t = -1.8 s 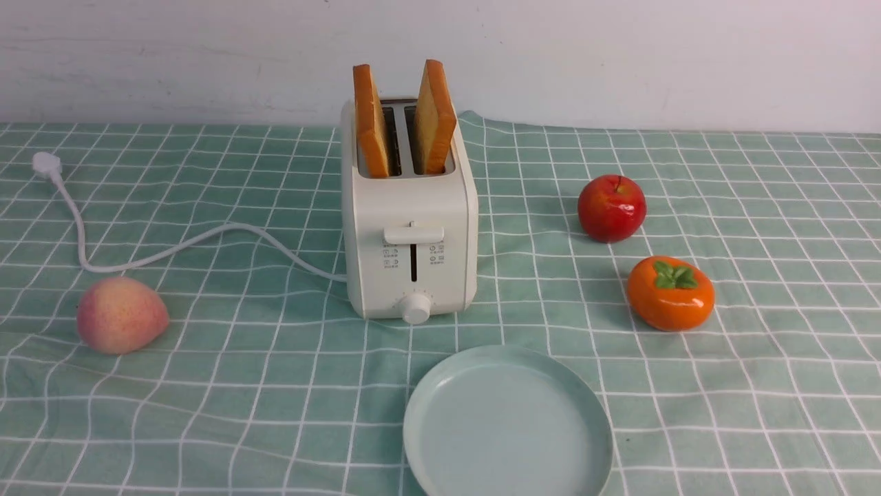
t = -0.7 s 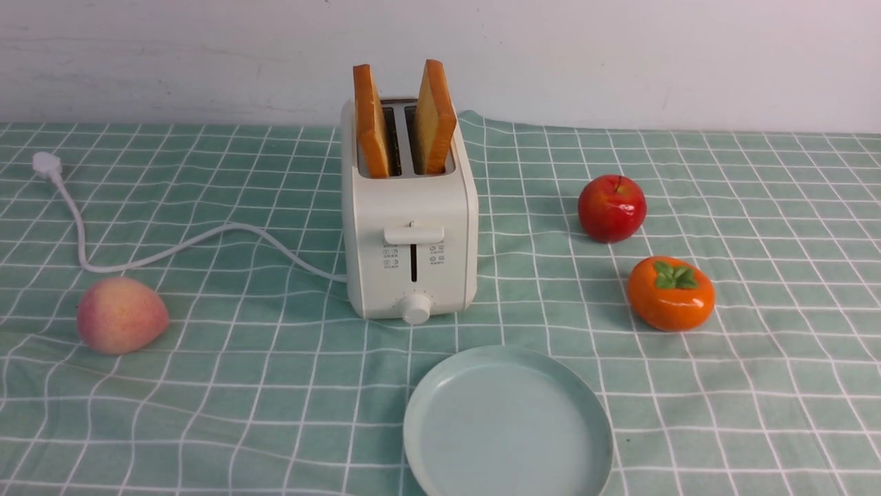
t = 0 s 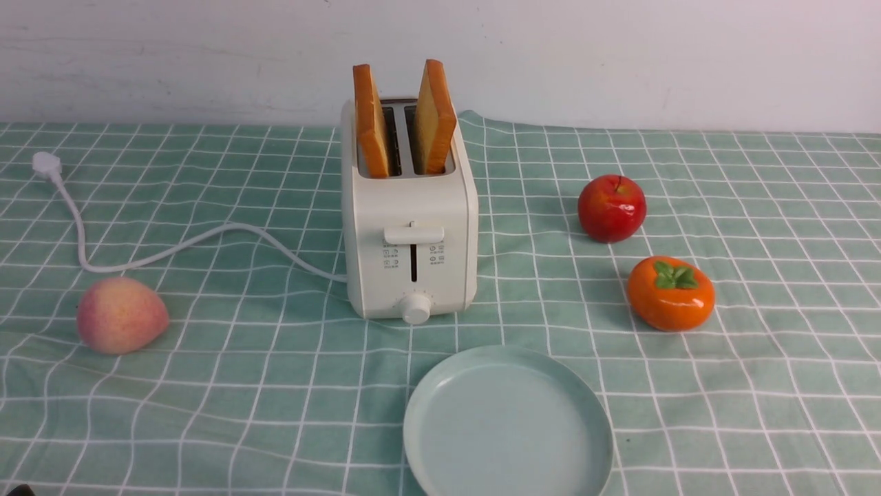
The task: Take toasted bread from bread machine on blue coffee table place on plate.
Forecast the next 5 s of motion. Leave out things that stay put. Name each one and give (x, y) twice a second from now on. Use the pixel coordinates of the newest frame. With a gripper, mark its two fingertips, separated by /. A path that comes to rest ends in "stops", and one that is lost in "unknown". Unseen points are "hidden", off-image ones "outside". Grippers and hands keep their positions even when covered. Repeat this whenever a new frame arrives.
toast slice: (435, 121) (435, 121) (435, 121) (435, 121) (435, 121) (435, 121) (434, 123) (434, 125) (451, 142) (538, 228) (624, 314)
robot's left gripper: outside outside outside outside/(32, 414) (52, 462)/(84, 445) (45, 453)/(77, 436) stops
robot's right gripper: outside outside outside (875, 196)/outside (624, 183)/(656, 179) (440, 67)/(500, 69) (447, 109)/(479, 112) (437, 69)/(479, 74) (404, 132)/(444, 130) outside (683, 188)/(692, 188)

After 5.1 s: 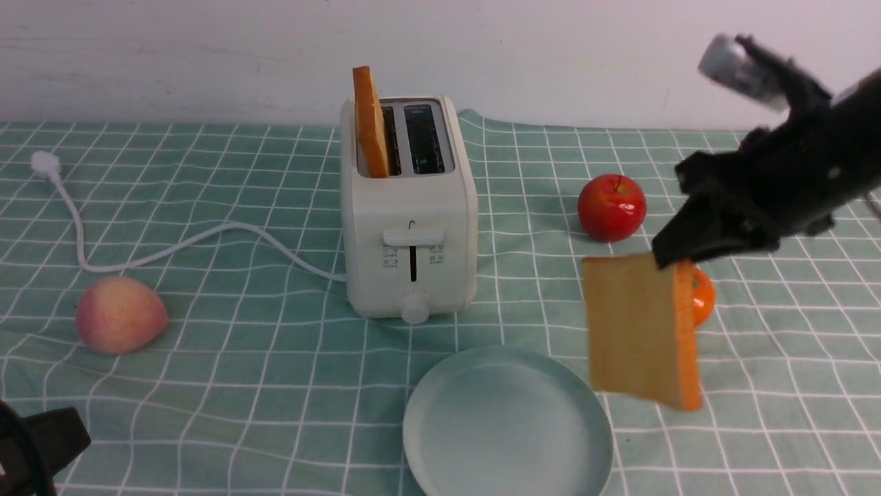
toast slice: (641, 331) (500, 413) (505, 426) stops
toast slice: (370, 124) (370, 124) (370, 124) (370, 124) (370, 124) (363, 117) (396, 181) (459, 296) (522, 412) (515, 422) (512, 426)
robot's left gripper: (44, 447)/(75, 430) (44, 445)/(75, 428) (50, 340)/(92, 322) (240, 107)/(295, 87) (338, 99)/(387, 77) (363, 129)/(377, 125) (239, 3)/(252, 3) (491, 305)/(500, 302) (460, 376)/(516, 371) (298, 266)/(352, 265) (229, 468)/(229, 468)
robot's right gripper: (650, 254)/(658, 256) (536, 341)/(543, 347) (539, 284)/(582, 302) (665, 235)/(709, 228) (725, 280)/(770, 259) (723, 289)/(768, 268) (728, 294)/(775, 271) (719, 300)/(765, 278) (723, 325)/(766, 301) (733, 266)/(761, 257) (845, 350)/(845, 350)

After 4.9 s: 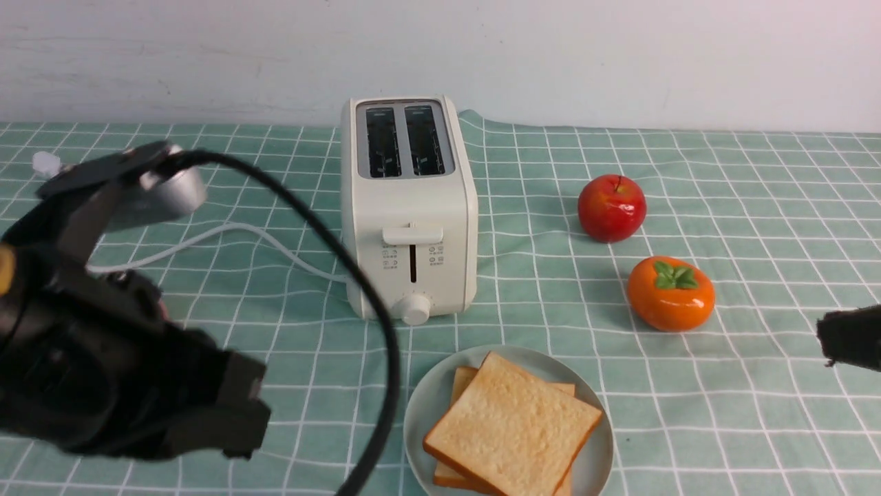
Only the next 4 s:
robot's left gripper: (252, 427)/(252, 427) outside outside outside outside stops
robot's right gripper: (829, 334)/(829, 334) outside outside outside outside outside outside outside outside

